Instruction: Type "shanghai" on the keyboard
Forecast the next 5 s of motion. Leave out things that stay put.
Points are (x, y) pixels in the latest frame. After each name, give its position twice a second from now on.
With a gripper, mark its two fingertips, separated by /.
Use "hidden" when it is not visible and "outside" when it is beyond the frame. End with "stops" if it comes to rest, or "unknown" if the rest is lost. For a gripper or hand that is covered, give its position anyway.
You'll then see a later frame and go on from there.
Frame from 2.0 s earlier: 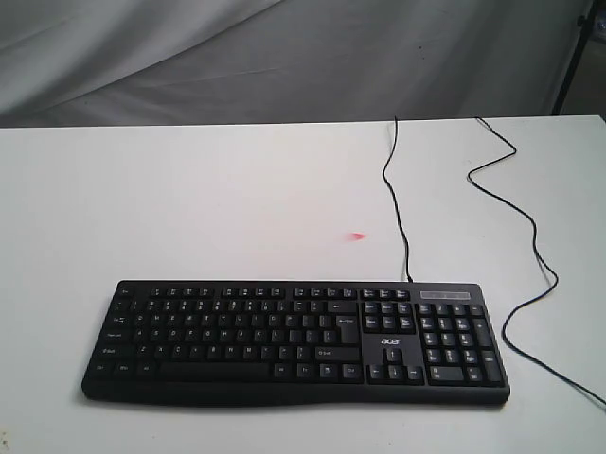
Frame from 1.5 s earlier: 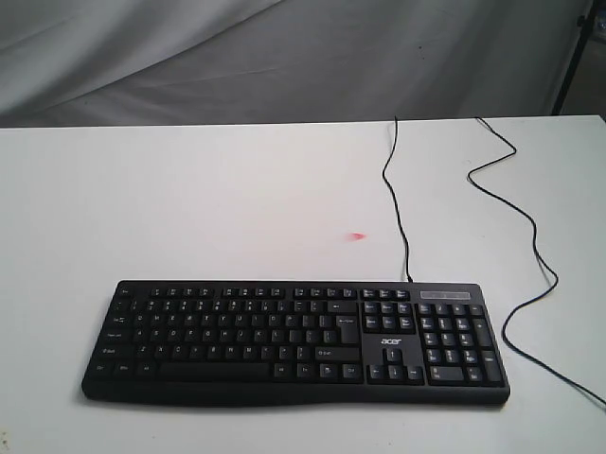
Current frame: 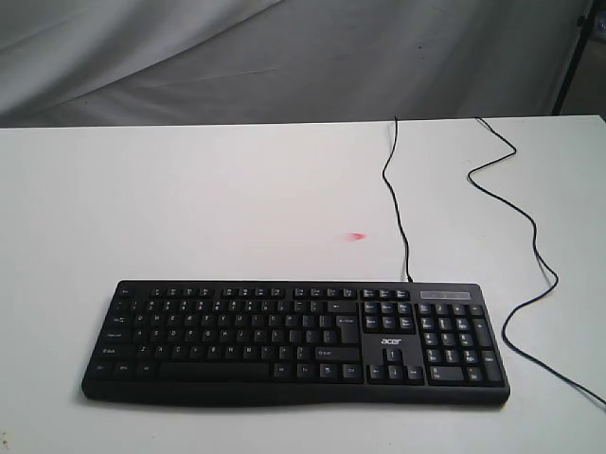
robot's right gripper: outside outside outside outside outside outside outside (370, 19)/(370, 19) (299, 121)/(299, 121) (256, 197)/(256, 197) (228, 235)/(228, 235)

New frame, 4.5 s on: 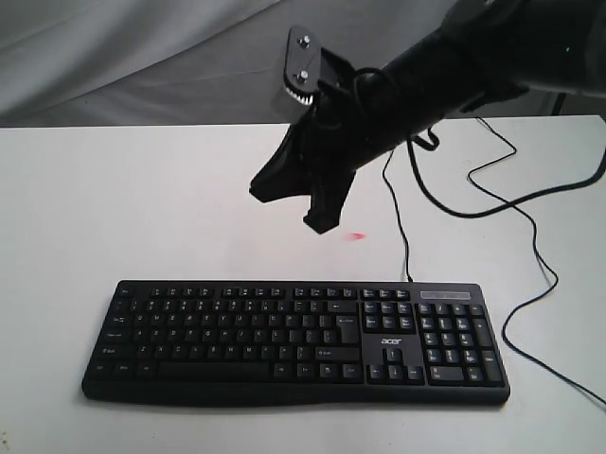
robot's right gripper: (256, 197)/(256, 197) (228, 235)/(228, 235) (190, 276)/(190, 276) (157, 295)/(157, 295) (145, 304)/(145, 304) (143, 315)/(143, 315) (141, 324)/(141, 324) (146, 331)/(146, 331) (146, 329)/(146, 329) (146, 329)/(146, 329) (149, 333)/(149, 333)

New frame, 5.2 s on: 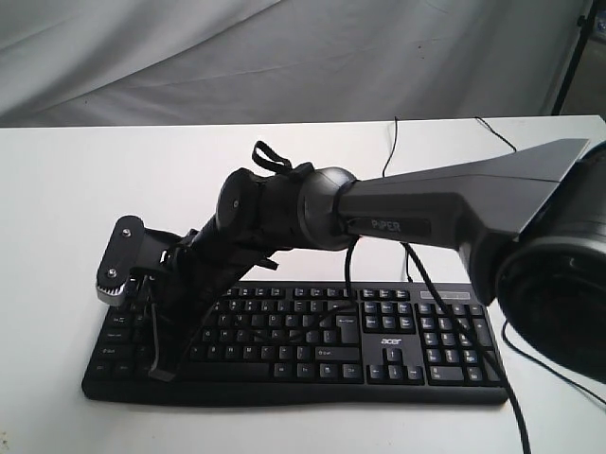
robot's right gripper: (149, 337)/(149, 337) (147, 331)/(147, 331) (139, 318)/(139, 318) (154, 316)/(154, 316) (188, 315)/(188, 315) (213, 315)/(213, 315) (215, 316)/(215, 316) (212, 327)/(212, 327) (213, 330)/(213, 330) (215, 331)/(215, 331) (220, 338)/(220, 338)

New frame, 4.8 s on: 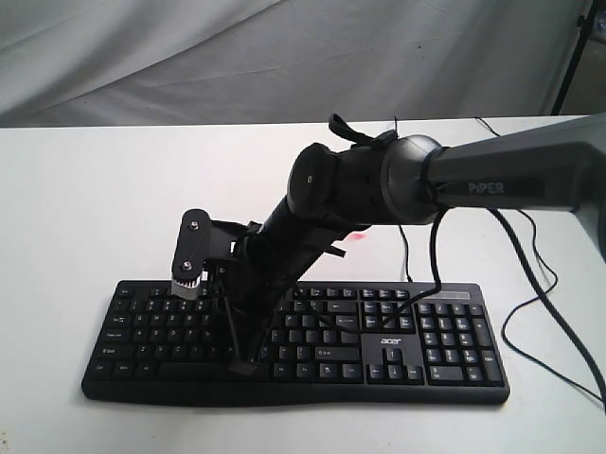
robot's right gripper: (216, 332)/(216, 332) (219, 339)/(219, 339) (208, 321)/(208, 321) (197, 315)/(197, 315) (184, 322)/(184, 322) (151, 329)/(151, 329) (123, 322)/(123, 322) (130, 323)/(130, 323) (132, 334)/(132, 334) (130, 333)/(130, 333) (133, 337)/(133, 337)

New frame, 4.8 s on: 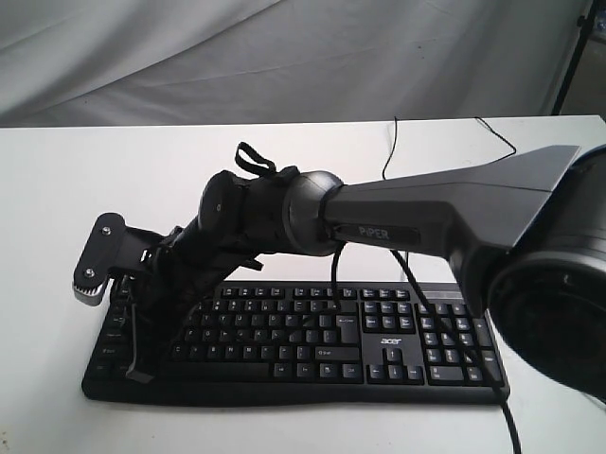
robot's right gripper: (130, 332)/(130, 332) (129, 330)/(129, 330) (118, 316)/(118, 316) (154, 328)/(154, 328) (197, 323)/(197, 323) (216, 336)/(216, 336) (217, 339)/(217, 339) (218, 351)/(218, 351) (217, 351)/(217, 351) (223, 354)/(223, 354) (215, 334)/(215, 334)

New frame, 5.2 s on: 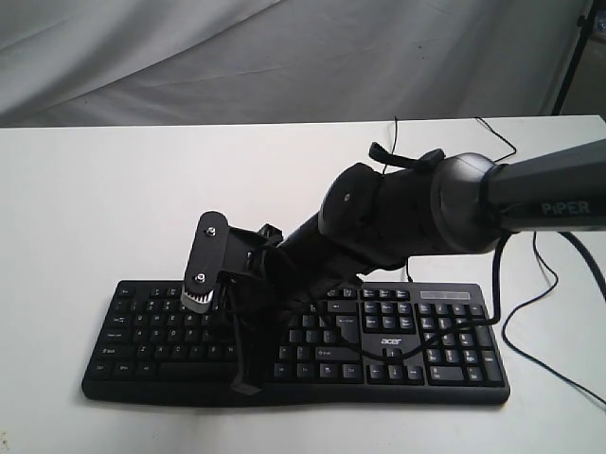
robot's right gripper: (215, 334)/(215, 334) (214, 343)/(214, 343) (189, 324)/(189, 324) (196, 329)/(196, 329) (199, 332)/(199, 332) (201, 339)/(201, 339) (190, 317)/(190, 317) (192, 318)/(192, 318) (210, 318)/(210, 318) (212, 319)/(212, 319) (215, 328)/(215, 328)

